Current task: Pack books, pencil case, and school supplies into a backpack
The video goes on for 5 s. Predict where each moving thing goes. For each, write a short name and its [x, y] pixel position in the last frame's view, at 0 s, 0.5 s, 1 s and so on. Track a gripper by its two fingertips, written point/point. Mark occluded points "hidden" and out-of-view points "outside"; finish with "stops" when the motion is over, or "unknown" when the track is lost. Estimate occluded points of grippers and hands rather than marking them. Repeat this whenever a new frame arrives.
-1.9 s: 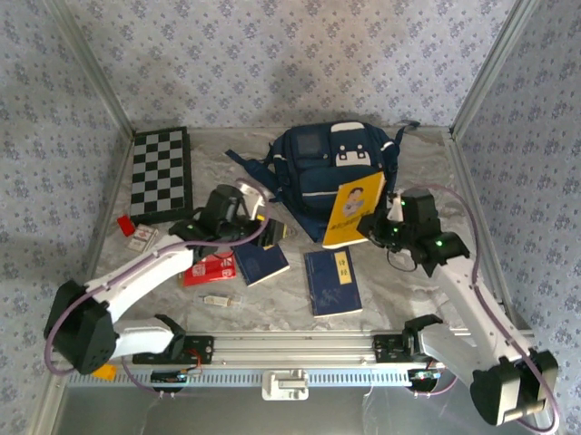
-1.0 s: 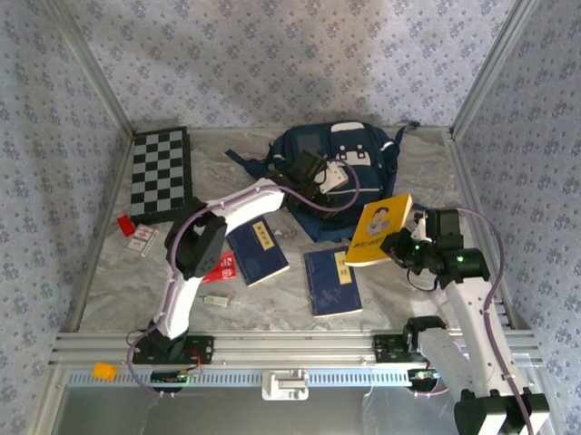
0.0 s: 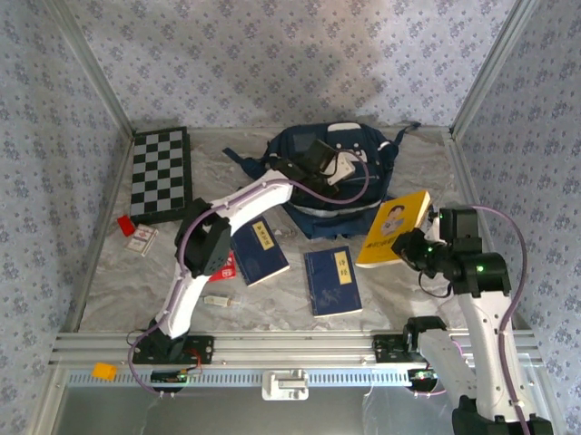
yellow book: [393, 228] [368, 214] [342, 199] [317, 184] [314, 184] [310, 184] [312, 177] [313, 172] hidden hidden hidden
navy blue backpack: [330, 177] [324, 177] [318, 178] [311, 179] [310, 179] [310, 179] stops
left gripper: [335, 196]/[333, 199] [328, 182]/[326, 185] [320, 168]/[319, 172] [313, 154]/[311, 158] [313, 156]/[311, 159] [312, 158]/[310, 161] [308, 161]/[306, 164] [304, 167]/[301, 173] [303, 191]/[297, 205] [308, 240]/[304, 252] [312, 259]/[307, 273]
right gripper: [391, 247]/[395, 250] [367, 230]/[370, 233] [343, 213]/[346, 216] [319, 196]/[321, 199] [315, 203]/[317, 209] [311, 210]/[312, 218] [316, 203]/[317, 212] [323, 202]/[324, 212] [339, 228]/[339, 238] [342, 265]/[343, 275] [344, 278]/[348, 289]

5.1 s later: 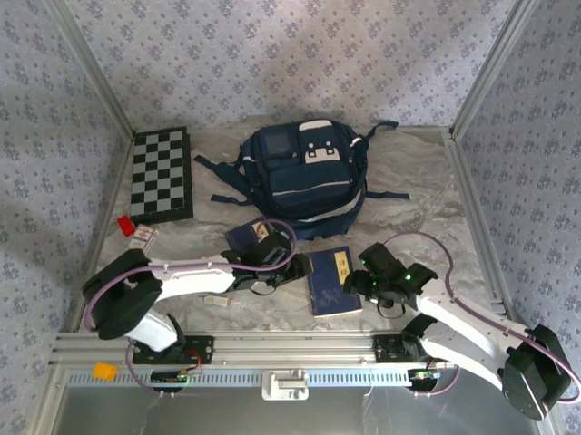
dark blue book with yellow label: [332, 282] [332, 282] [330, 281] [329, 280] [328, 279] [327, 278] [327, 275] [329, 244] [312, 219] [310, 214] [308, 208]
left gripper: [313, 262]/[307, 275] [319, 266]/[306, 283] [320, 266]/[305, 285] [322, 266]/[305, 286] [323, 266]/[305, 286] [323, 266]/[305, 286] [325, 265]/[307, 285] [307, 229]/[302, 238] [305, 225]/[296, 235] [299, 222]/[294, 229] [295, 219]/[293, 222]
right gripper: [344, 280]/[349, 291] [340, 281]/[350, 292] [335, 282]/[349, 292] [331, 283]/[347, 293] [334, 282]/[347, 291] [336, 281]/[347, 289] [340, 278]/[347, 285] [340, 252]/[343, 256] [323, 227]/[326, 230] [325, 225]/[329, 230] [326, 222]/[332, 230]

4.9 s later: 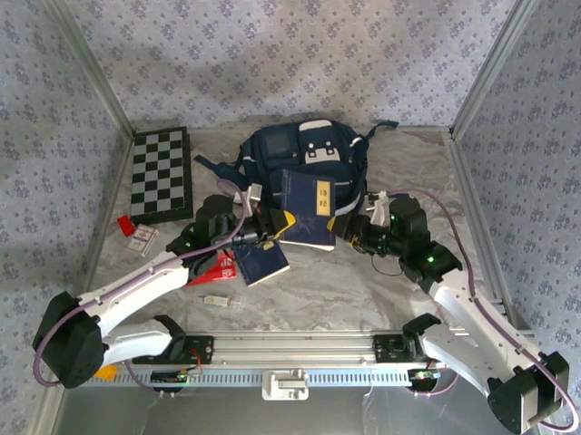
dark blue book with yellow label: [308, 209] [309, 200] [310, 191] [315, 195] [361, 228] [367, 237] [364, 241] [356, 234] [333, 208] [314, 186] [310, 180]
left gripper: [295, 220]/[292, 224] [296, 212]/[294, 216] [298, 205]/[295, 208] [298, 208]/[294, 213] [319, 218]/[311, 230] [338, 217]/[328, 226] [337, 213]/[331, 219] [334, 199]/[331, 203] [335, 163]/[333, 167] [332, 158]/[329, 161] [330, 161]/[327, 165]
right gripper: [327, 224]/[331, 230] [322, 217]/[332, 230] [317, 210]/[333, 230] [325, 217]/[328, 221] [362, 250]/[367, 253] [368, 259]/[372, 262] [365, 262]/[370, 265] [359, 254]/[363, 257] [334, 223]/[338, 226] [317, 197]/[321, 201] [317, 197]/[320, 202]

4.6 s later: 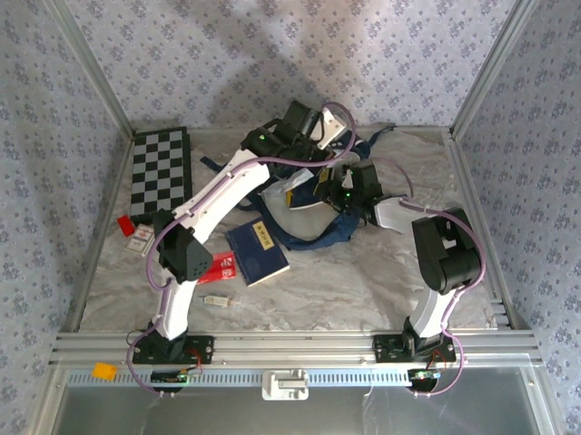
dark blue book with yellow label: [257, 251] [257, 251] [257, 251] [257, 251] [257, 251] [257, 251] [257, 251] [257, 251] [266, 258] [278, 266] [283, 270]
left gripper: [331, 157]/[329, 160] [329, 162]/[327, 166] [327, 168]/[324, 171] [325, 173]/[322, 177] [296, 193]/[292, 199] [266, 214]/[262, 222] [246, 226]/[241, 236] [240, 226]/[235, 237] [253, 233]/[246, 245] [270, 241]/[261, 255] [279, 252]/[266, 266]
right gripper: [314, 192]/[318, 196] [317, 198]/[320, 204] [321, 205]/[323, 212] [324, 211]/[326, 220] [308, 228]/[309, 238] [291, 245]/[293, 256] [280, 251]/[282, 263] [275, 240]/[279, 251] [280, 249]/[285, 260] [287, 263]/[293, 274] [287, 266]/[295, 277]

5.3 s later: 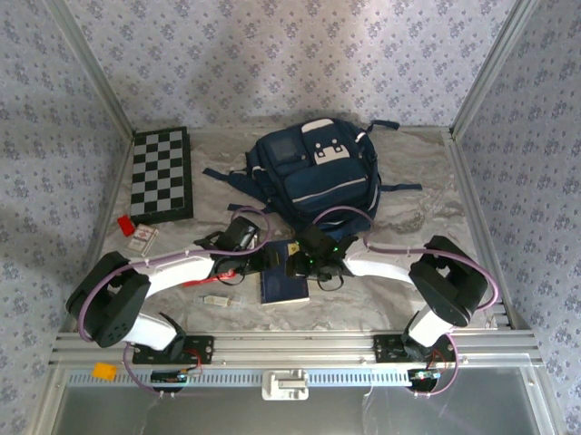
dark blue book with yellow label: [283, 271] [281, 270] [281, 269] [281, 268] [281, 268] [280, 269] [282, 265] [284, 243] [284, 210] [281, 203] [280, 195]
left gripper: [279, 256]/[265, 269] [277, 256]/[264, 269] [277, 256]/[264, 269] [277, 256]/[264, 269] [277, 256]/[264, 269] [277, 256]/[264, 269] [273, 250]/[262, 263] [268, 235]/[258, 248] [264, 217]/[253, 228] [267, 212]/[261, 219] [271, 207]/[268, 210]
right gripper: [286, 265]/[294, 275] [281, 263]/[290, 272] [285, 262]/[294, 270] [287, 261]/[296, 269] [287, 262]/[296, 270] [288, 264]/[295, 271] [291, 264]/[295, 268] [293, 244]/[297, 248] [295, 214]/[298, 217] [297, 211]/[300, 216] [298, 209]/[309, 220]

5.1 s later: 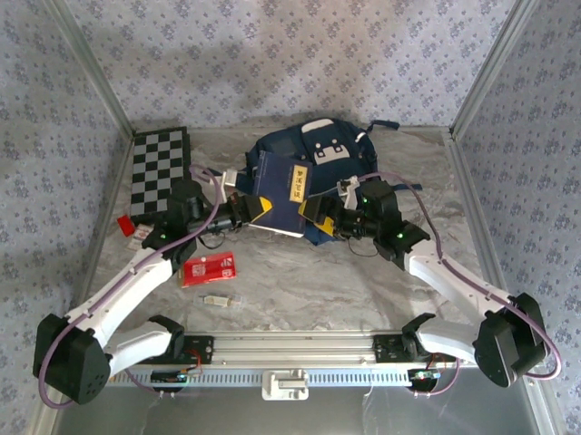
dark blue book with yellow label: [281, 194] [288, 192] [288, 196] [322, 218] [357, 241] [364, 246] [364, 246] [364, 246] [349, 227] [326, 206] [317, 199]
navy blue backpack: [315, 178] [315, 178] [315, 178] [315, 178] [315, 178] [315, 178] [315, 178] [315, 178] [310, 190] [304, 197] [301, 197]
left gripper: [271, 206]/[269, 209] [279, 204]/[276, 208] [280, 209]/[276, 213] [303, 209]/[296, 217] [326, 208]/[316, 220] [331, 206]/[323, 217] [331, 203]/[326, 211] [331, 201]/[329, 206] [323, 184]/[320, 188] [316, 182]/[313, 186] [309, 179]/[306, 182]
right gripper: [298, 209]/[316, 226] [291, 205]/[311, 226] [300, 214]/[302, 217] [330, 234]/[334, 237] [361, 254]/[365, 257] [367, 258]/[371, 261] [367, 258]/[371, 261] [367, 258]/[371, 261] [352, 240]/[357, 243] [330, 216]/[335, 219] [322, 205]/[327, 208]

